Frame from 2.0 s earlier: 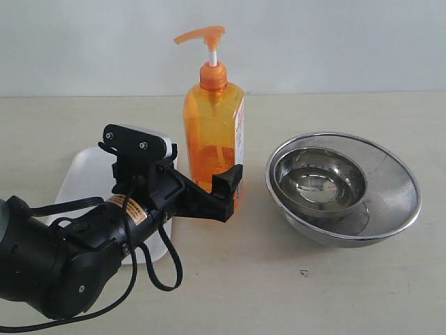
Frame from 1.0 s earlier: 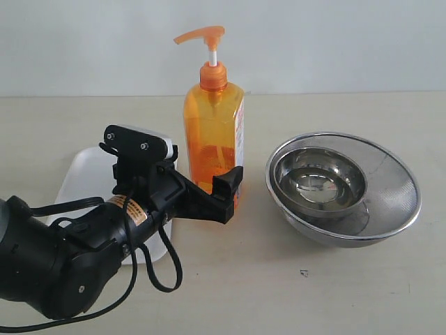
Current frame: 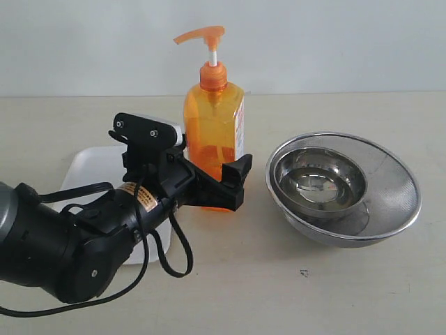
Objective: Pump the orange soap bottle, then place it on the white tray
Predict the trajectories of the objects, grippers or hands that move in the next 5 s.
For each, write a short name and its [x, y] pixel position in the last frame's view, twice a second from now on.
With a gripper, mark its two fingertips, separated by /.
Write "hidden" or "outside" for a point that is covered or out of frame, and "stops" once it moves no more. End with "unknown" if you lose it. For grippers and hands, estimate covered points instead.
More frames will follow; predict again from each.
orange soap bottle: [214, 134] [214, 134] [216, 134] [217, 134] [228, 136] [229, 136] [229, 136] [229, 136] [229, 136] [229, 137] [233, 141]
robot's left gripper: [187, 137]/[247, 156] [189, 128]/[251, 144] [193, 122]/[254, 137] [198, 127]/[239, 139] [208, 129]/[249, 144] [209, 130]/[249, 145] [209, 130]/[249, 145] [209, 130]/[249, 145] [209, 130]/[249, 145] [209, 132]/[249, 145] [215, 138]/[256, 149]

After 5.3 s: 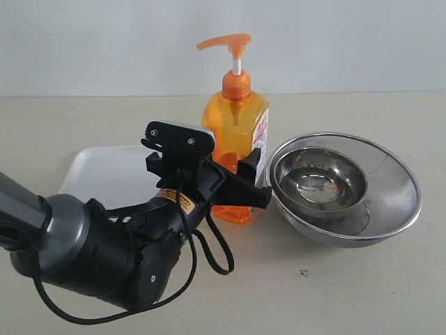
orange soap bottle: [235, 144] [237, 158] [227, 162] [223, 164] [223, 165] [217, 160] [219, 159] [219, 158] stops
robot's left gripper: [212, 141]/[255, 152] [213, 155]/[259, 167] [195, 160]/[243, 165] [197, 165]/[246, 169] [190, 164]/[252, 169] [186, 155]/[246, 160] [197, 142]/[257, 151] [198, 140]/[244, 147] [197, 141]/[243, 148] [194, 140]/[240, 149] [194, 135]/[239, 151]

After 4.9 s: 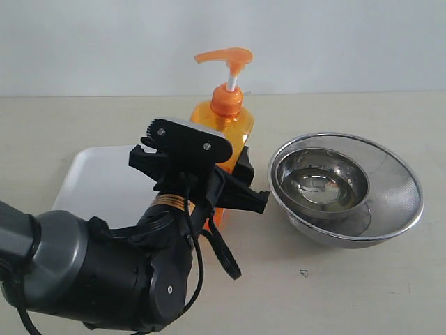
orange soap bottle: [217, 156] [218, 156] [219, 156] [221, 156] [222, 156] [222, 156] [223, 156] [223, 156] [222, 156] [222, 156] [227, 154]
robot's left gripper: [193, 135]/[239, 150] [194, 134]/[239, 151] [196, 134]/[241, 151] [200, 134]/[244, 154] [201, 135]/[245, 155] [202, 135]/[246, 155] [202, 135]/[246, 155] [202, 135]/[246, 155] [202, 135]/[246, 155] [203, 135]/[247, 154] [207, 133]/[250, 154]
robot's right gripper: outside outside outside [379, 59]/[379, 59] [254, 69]/[254, 69] [214, 76]/[214, 76] [222, 43]/[222, 43] [250, 32]/[250, 32] [265, 56]/[265, 56] [292, 7]/[292, 7] [296, 15]/[296, 15]

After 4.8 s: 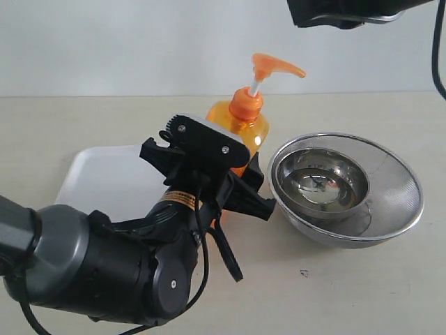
robot's left gripper: [207, 133]/[250, 154] [209, 131]/[252, 152] [209, 131]/[252, 153] [210, 131]/[252, 153] [210, 131]/[253, 152] [210, 130]/[253, 152] [210, 130]/[253, 152] [210, 130]/[253, 152] [211, 130]/[252, 153] [212, 130]/[254, 154] [215, 131]/[257, 155]
robot's right gripper: [296, 13]/[296, 13] [298, 15]/[298, 15] [292, 38]/[292, 38] [293, 65]/[293, 65] [316, 59]/[316, 59] [302, 81]/[302, 81] [294, 86]/[294, 86] [297, 72]/[297, 72] [314, 20]/[314, 20] [310, 19]/[310, 19] [293, 39]/[293, 39]

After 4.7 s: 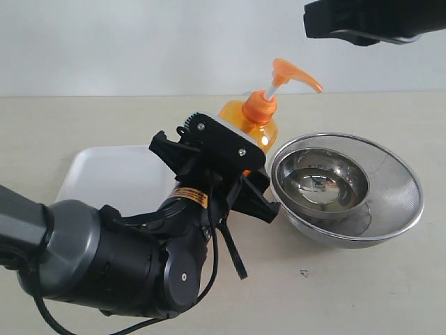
orange soap bottle: [232, 153] [233, 153] [231, 152] [229, 150] [229, 148] [229, 147] [236, 149] [243, 150] [238, 148] [234, 146] [232, 145]
robot's left gripper: [213, 130]/[255, 154] [216, 131]/[257, 155] [217, 130]/[258, 155] [212, 129]/[254, 153] [215, 128]/[256, 151] [214, 128]/[255, 151] [222, 128]/[263, 153] [226, 129]/[266, 153] [225, 129]/[265, 153] [218, 128]/[259, 151] [218, 128]/[259, 151]
robot's right gripper: [307, 19]/[307, 19] [290, 39]/[290, 39] [283, 57]/[283, 57] [275, 69]/[275, 69] [272, 74]/[272, 74] [269, 75]/[269, 75] [284, 65]/[284, 65] [299, 35]/[299, 35] [285, 61]/[285, 61] [278, 67]/[278, 67] [278, 71]/[278, 71]

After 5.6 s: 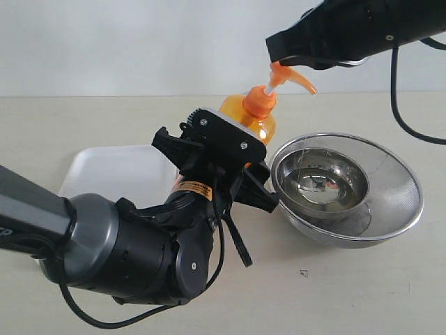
orange soap bottle: [231, 145] [242, 149] [240, 147] [242, 147] [242, 147] [236, 148] [222, 149] stops
robot's left gripper: [217, 127]/[257, 150] [224, 127]/[265, 151] [222, 128]/[265, 148] [224, 128]/[268, 147] [224, 129]/[268, 147] [217, 131]/[262, 143] [202, 135]/[247, 138] stops
robot's right gripper: [276, 72]/[276, 72] [310, 37]/[310, 37] outside outside outside outside outside outside outside outside outside

